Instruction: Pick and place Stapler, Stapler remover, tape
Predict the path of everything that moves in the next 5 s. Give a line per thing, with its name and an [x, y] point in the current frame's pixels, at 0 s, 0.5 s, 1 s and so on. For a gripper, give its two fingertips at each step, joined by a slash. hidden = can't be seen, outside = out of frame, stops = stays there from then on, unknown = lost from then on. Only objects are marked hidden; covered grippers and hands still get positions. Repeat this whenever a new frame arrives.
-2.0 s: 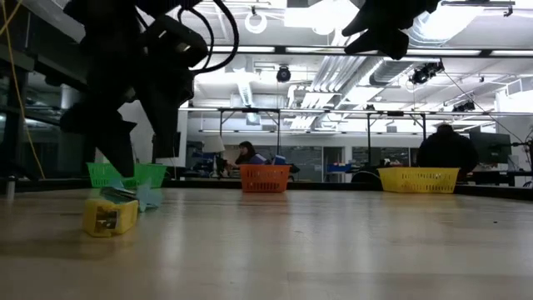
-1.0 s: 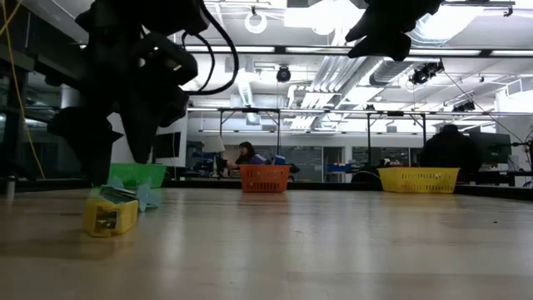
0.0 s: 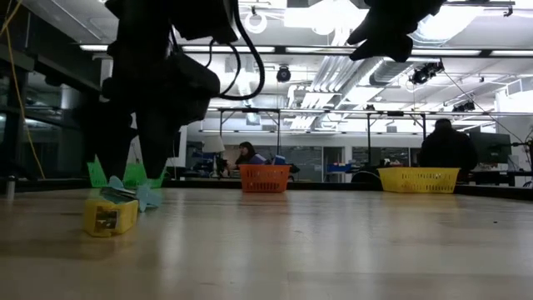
light blue stapler: [132, 196] [132, 196] [132, 196] [132, 196] [132, 196] [131, 195] [160, 184] [228, 129] [306, 35] [317, 10] [319, 6]
robot's left gripper: [120, 178]/[154, 170] [123, 183]/[157, 176] [117, 194]/[152, 189] [118, 195]/[151, 191] [116, 198]/[150, 193] [114, 201]/[131, 198] [115, 201]/[124, 197] [227, 144]/[232, 140] [302, 34]/[304, 33] [307, 21]/[309, 19] [313, 15]/[316, 13]
robot's right gripper: [348, 44]/[350, 58] [352, 49]/[354, 62] [353, 50]/[354, 63] [353, 50]/[355, 63] [353, 50]/[355, 63] [353, 50]/[355, 63] [353, 50]/[354, 63] [356, 25]/[351, 43] outside/[347, 10] outside outside

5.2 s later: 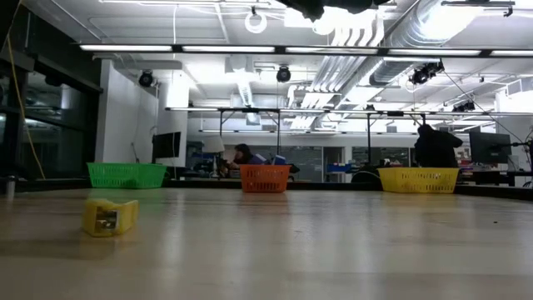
light blue stapler: [321, 4] [320, 5] [320, 5] [322, 9] [331, 37] [353, 80] [384, 112] [415, 136] [418, 150] [420, 162] hidden
robot's left gripper: [313, 15]/[316, 13] [313, 15]/[315, 14] [313, 15]/[315, 13] [313, 15]/[315, 13] [300, 23]/[302, 23] [230, 21]/[229, 31] [226, 55]/[219, 64] [245, 89]/[234, 94] [242, 111]/[228, 115] [241, 115]/[228, 118] [235, 118]/[223, 120]
robot's right gripper: outside outside/[316, 3] [322, 0]/[318, 4] [323, 2]/[319, 6] [329, 25]/[327, 29] [341, 74]/[344, 76] [376, 112]/[383, 113] [415, 134]/[423, 136] [426, 148]/[433, 152] [414, 161]/[420, 166] [412, 155]/[422, 164]

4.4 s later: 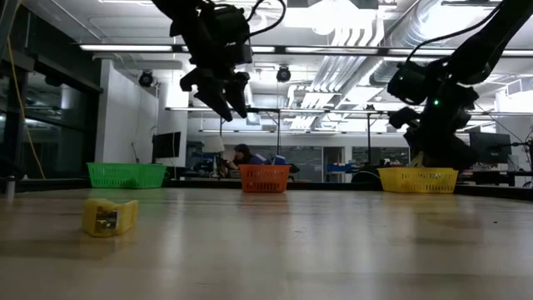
robot's left gripper: [242, 115]/[229, 118] [235, 118]/[223, 120] [232, 119]/[219, 121] [224, 96]/[210, 96] [208, 86]/[192, 77] [199, 62]/[171, 47] [201, 31]/[152, 22] [212, 78]/[160, 71] [226, 75]/[180, 70] [214, 91]/[159, 84] [213, 94]/[155, 86]
robot's right gripper: [419, 158]/[425, 162] [413, 156]/[422, 164] [394, 148]/[408, 157] [354, 127]/[366, 135] [342, 69]/[352, 78] [366, 23]/[369, 37] [383, 6]/[379, 23] [401, 55]/[393, 70] [419, 62]/[410, 79] [428, 89]/[420, 104] [433, 83]/[423, 99]

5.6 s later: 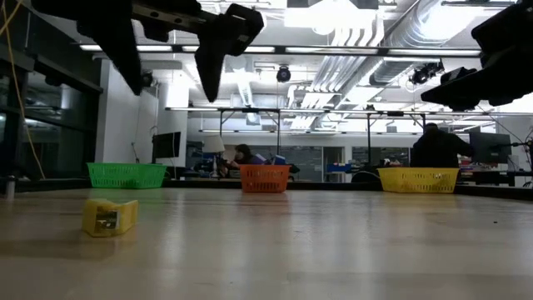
yellow staple remover: [110, 217] [110, 217] [110, 217] [117, 218] [135, 207] [195, 151] [219, 103] [220, 89] [191, 107] [162, 131] [139, 151]
robot's left gripper: [211, 90]/[149, 83] [169, 139]/[79, 135] [172, 207]/[83, 211] [153, 212]/[102, 215] [137, 213]/[125, 214] [202, 154]/[196, 154] [215, 105]/[212, 105] [215, 92]/[213, 93] [186, 108]/[185, 108] [150, 131]/[150, 131] [133, 153]/[133, 153]

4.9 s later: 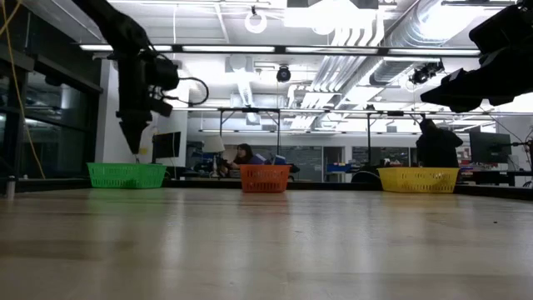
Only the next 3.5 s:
robot's left gripper: [133, 149]/[133, 149] [132, 158]/[134, 160] [136, 153]/[138, 157] [195, 104]/[192, 105] [228, 61]/[218, 56] [203, 54]/[187, 45] [145, 45]/[121, 38] [117, 36]/[81, 29]

